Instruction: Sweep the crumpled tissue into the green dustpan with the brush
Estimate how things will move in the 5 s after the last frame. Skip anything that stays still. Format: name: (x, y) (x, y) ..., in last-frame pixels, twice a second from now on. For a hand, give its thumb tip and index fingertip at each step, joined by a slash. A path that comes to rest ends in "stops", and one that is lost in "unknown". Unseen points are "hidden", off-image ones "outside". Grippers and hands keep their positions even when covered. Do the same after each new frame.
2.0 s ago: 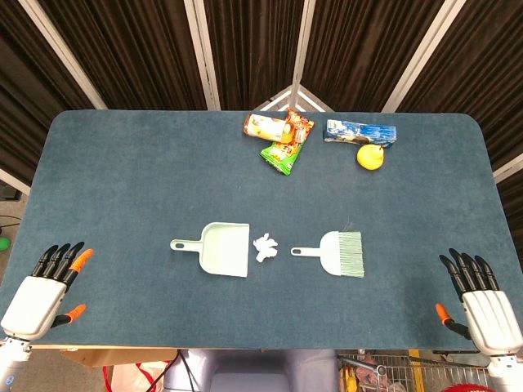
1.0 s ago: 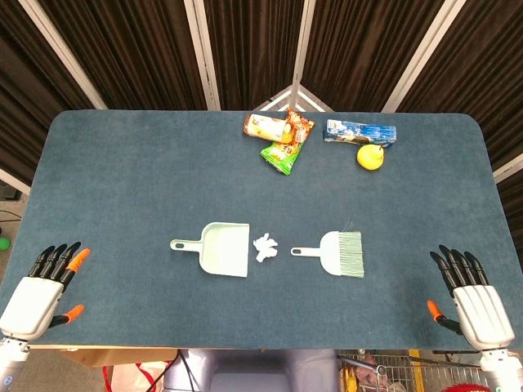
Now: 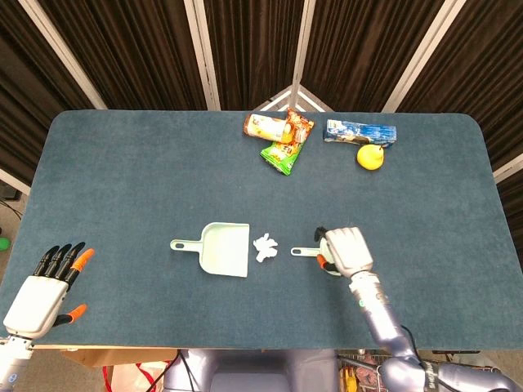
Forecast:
small green brush: (336, 253) (336, 253) (336, 253) (336, 253) (337, 254) (330, 251) (321, 241) (321, 232) (323, 230) (328, 229) (330, 228)
left robot hand: (86, 306)/(93, 250) (84, 305)/(91, 249) (86, 306)/(93, 250) (86, 305)/(92, 248) (86, 305)/(93, 249) (86, 307)/(94, 250) (92, 306)/(102, 249) (115, 293)/(128, 241) (148, 263)/(158, 231) (176, 258)/(184, 228) (181, 258)/(189, 228)
right robot hand: (319, 256)/(316, 238) (306, 261)/(305, 244) (305, 260)/(304, 243) (306, 259)/(305, 244) (306, 260)/(306, 246) (303, 253)/(303, 240) (302, 236)/(303, 222) (309, 227)/(311, 213) (314, 223)/(316, 209) (321, 221)/(324, 207) (325, 220)/(328, 206)

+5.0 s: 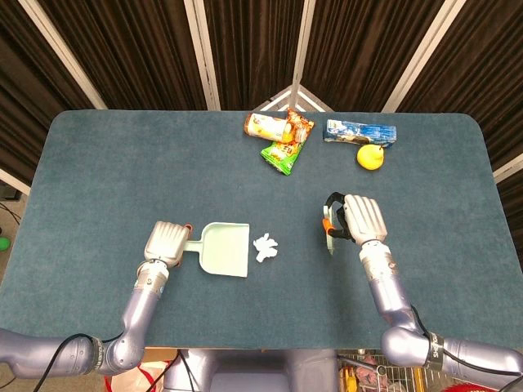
green dustpan: (217, 248) (221, 252) (221, 251) (232, 254) (247, 259) (250, 261) (247, 261) (247, 262) (250, 263) stops
small green brush: (330, 228) (327, 230) (320, 234) (301, 243) (287, 247) (281, 241) (299, 245) (280, 259) (259, 265) (262, 253) (278, 243)
crumpled white tissue: (266, 247) (266, 247) (266, 247) (270, 248) (276, 255) (254, 261) (247, 260) (247, 260) (246, 261) (247, 262) (247, 266)
left robot hand: (181, 258)/(189, 228) (186, 260)/(194, 230) (185, 258)/(193, 228) (197, 259)/(205, 228) (212, 265)/(221, 234) (217, 266)/(224, 236) (214, 264)/(221, 235) (214, 265)/(221, 236) (217, 267)/(224, 238) (219, 269)/(226, 238) (211, 272)/(220, 234)
right robot hand: (325, 220)/(328, 206) (323, 222)/(325, 208) (316, 225)/(318, 212) (296, 235)/(299, 220) (282, 239)/(284, 224) (278, 230)/(280, 214) (295, 236)/(296, 221) (276, 248)/(278, 234) (257, 254)/(260, 237) (264, 238)/(268, 220) (282, 228)/(285, 211)

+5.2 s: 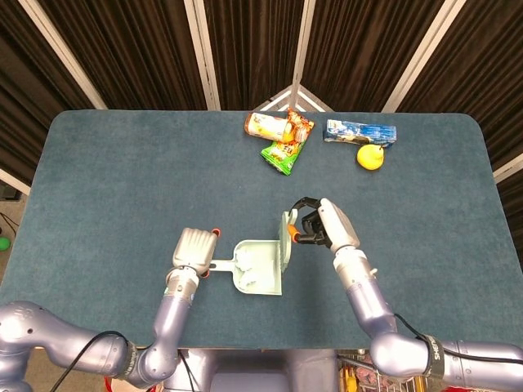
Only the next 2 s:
small green brush: (286, 240) (338, 225) (386, 215) (371, 228) (363, 228)
left robot hand: (207, 274)/(217, 231) (194, 261)/(202, 215) (156, 262)/(161, 206) (125, 280)/(129, 222) (104, 292)/(107, 234)
right robot hand: (290, 226)/(293, 210) (339, 213)/(343, 197) (381, 214)/(384, 194) (368, 248)/(370, 203) (380, 260)/(381, 211)

